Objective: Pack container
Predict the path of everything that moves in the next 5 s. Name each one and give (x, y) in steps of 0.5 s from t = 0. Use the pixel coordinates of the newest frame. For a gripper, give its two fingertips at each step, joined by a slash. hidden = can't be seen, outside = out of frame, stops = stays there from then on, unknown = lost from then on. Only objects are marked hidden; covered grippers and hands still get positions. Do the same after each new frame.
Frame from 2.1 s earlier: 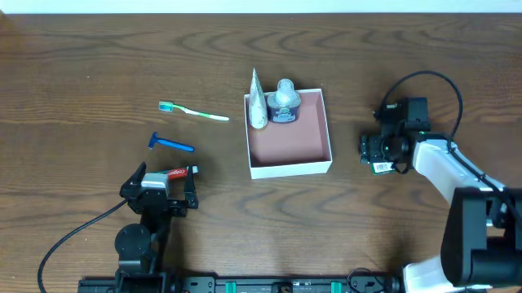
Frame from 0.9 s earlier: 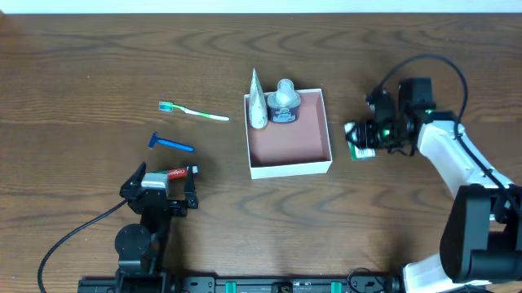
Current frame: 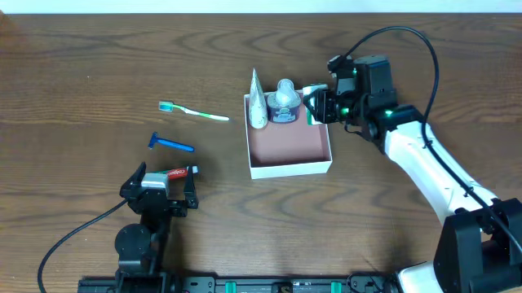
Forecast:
green and white soap box: (316, 104) (308, 107) (305, 114) (304, 125) (304, 135) stops
robot's left gripper: (146, 166)/(192, 172) (146, 166)/(192, 172) (146, 166)/(192, 172) (146, 166)/(192, 172) (146, 166)/(192, 172) (146, 166)/(192, 172) (137, 179)/(185, 182) (177, 140)/(216, 146) (163, 167)/(185, 144) (167, 187)/(180, 162) (174, 179)/(176, 175)
robot's right gripper: (307, 99)/(323, 98) (300, 105)/(318, 103) (295, 102)/(319, 101) (293, 103)/(316, 101) (320, 104)/(345, 103) (414, 103)/(451, 122) (418, 107)/(454, 127) stops

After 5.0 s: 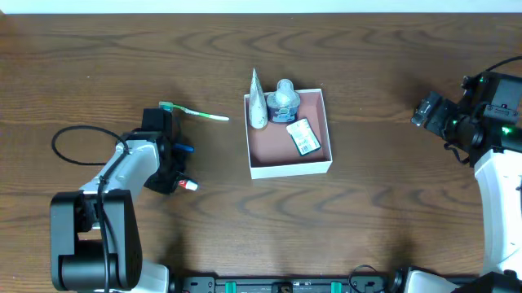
small toothpaste tube: (173, 180) (192, 151) (222, 126) (275, 121) hidden hidden hidden (275, 139) stops
robot's left gripper: (174, 179)/(176, 175) (194, 148)/(198, 145) (228, 130)/(234, 131) (294, 122)/(299, 125) (295, 122)/(304, 135) (296, 118)/(316, 144) (193, 128)/(240, 145) (146, 134)/(182, 122) (164, 140)/(198, 123) (167, 148)/(194, 123) (164, 152)/(189, 127)

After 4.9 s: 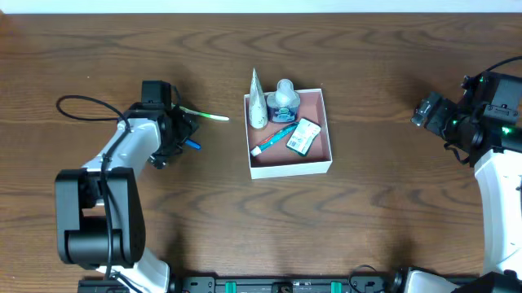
blue razor: (179, 138) (179, 138) (174, 146) (175, 148) (175, 149) (175, 149) (175, 149) (175, 149) (177, 144) (185, 119) (193, 94)
robot's left gripper: (163, 152)/(188, 127) (165, 150)/(186, 130) (171, 152)/(179, 145) (179, 154)/(183, 151) (161, 114)/(165, 112) (166, 137)/(176, 131) (172, 151)/(182, 146) (173, 153)/(183, 148) (176, 154)/(181, 151) (180, 153)/(181, 153) (197, 98)/(198, 98)

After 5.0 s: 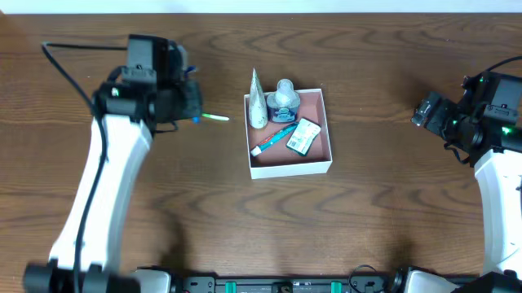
blue razor: (193, 94) hidden (303, 146) stops
robot's left gripper: (197, 98)/(198, 98) (288, 129)/(289, 130) (300, 127)/(304, 140) (292, 118)/(302, 143) (252, 89)/(293, 124) (142, 70)/(184, 59) (168, 109)/(200, 93) (177, 127)/(207, 111) (181, 127)/(210, 111) (185, 120)/(213, 103) (183, 134)/(212, 117)

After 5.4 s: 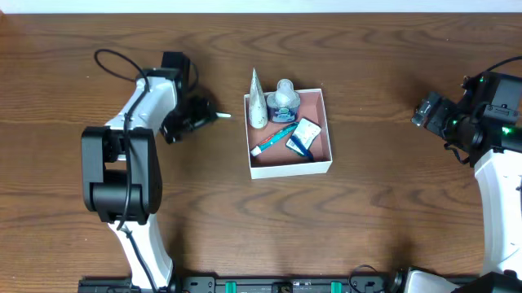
green and white toothbrush: (195, 111) (195, 111) (195, 111) (194, 125) (193, 139) (194, 142) (194, 144) (195, 139) (195, 136) (190, 126) (209, 88)
robot's left gripper: (183, 134)/(213, 120) (193, 89)/(230, 87) (195, 96)/(229, 100) (191, 118)/(226, 118) (191, 139)/(227, 137) (190, 135)/(225, 123) (197, 164)/(218, 135) (206, 143)/(211, 135) (208, 141)/(208, 140) (191, 138)/(192, 138) (225, 100)/(226, 100)

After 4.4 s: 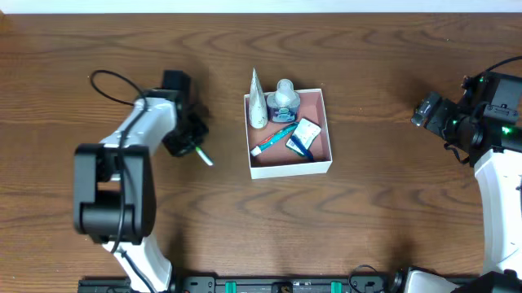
green and white toothbrush: (190, 138) (194, 83) (272, 108) (289, 133) (290, 157) (287, 161) stops
robot's left gripper: (198, 144)/(198, 143) (205, 96)/(206, 96) (279, 122)/(280, 123) (296, 143)/(296, 144) (285, 124)/(288, 151) (287, 121)/(295, 163) (260, 131)/(294, 177) (166, 180)/(215, 218) (106, 190)/(167, 198) (119, 160)/(174, 165) (145, 159)/(192, 167)

